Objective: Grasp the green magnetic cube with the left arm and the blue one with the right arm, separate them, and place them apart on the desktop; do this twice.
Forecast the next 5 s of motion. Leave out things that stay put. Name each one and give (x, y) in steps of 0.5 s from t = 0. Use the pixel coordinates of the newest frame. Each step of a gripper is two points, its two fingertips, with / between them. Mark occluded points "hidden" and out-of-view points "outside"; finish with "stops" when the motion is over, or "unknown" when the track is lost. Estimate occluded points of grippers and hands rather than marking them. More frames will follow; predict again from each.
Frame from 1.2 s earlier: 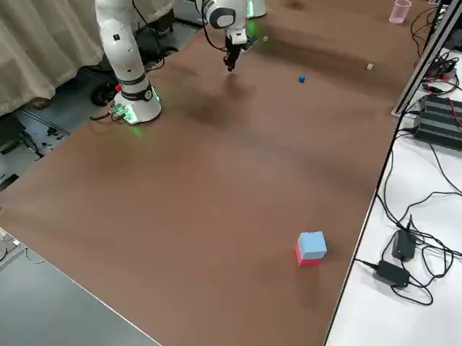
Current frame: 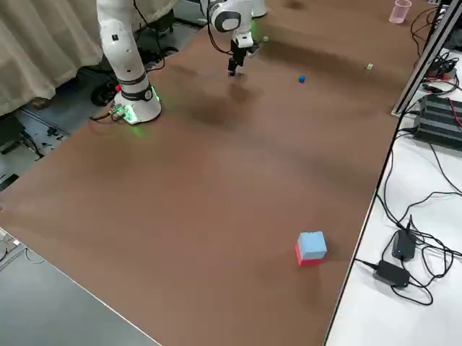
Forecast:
black robot gripper: (231, 75)/(237, 68) (257, 75)/(265, 67) (284, 76)/(293, 67) (299, 77)/(309, 68) (299, 80)/(307, 71) (298, 83)/(306, 75) (298, 84)/(304, 78) (301, 82)/(304, 79) (314, 85)/(317, 82) (328, 89)/(331, 85) (336, 96)/(338, 92)

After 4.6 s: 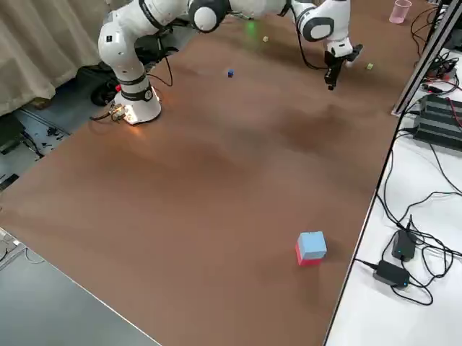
black robot gripper: (331, 89)/(334, 86) (337, 98)/(339, 94) (343, 106)/(345, 102) (341, 105)/(346, 97) (339, 103)/(347, 91) (340, 68)/(350, 55) (303, 50)/(315, 36) (281, 49)/(294, 35) (263, 52)/(276, 37) (253, 53)/(266, 37) (254, 50)/(267, 35)

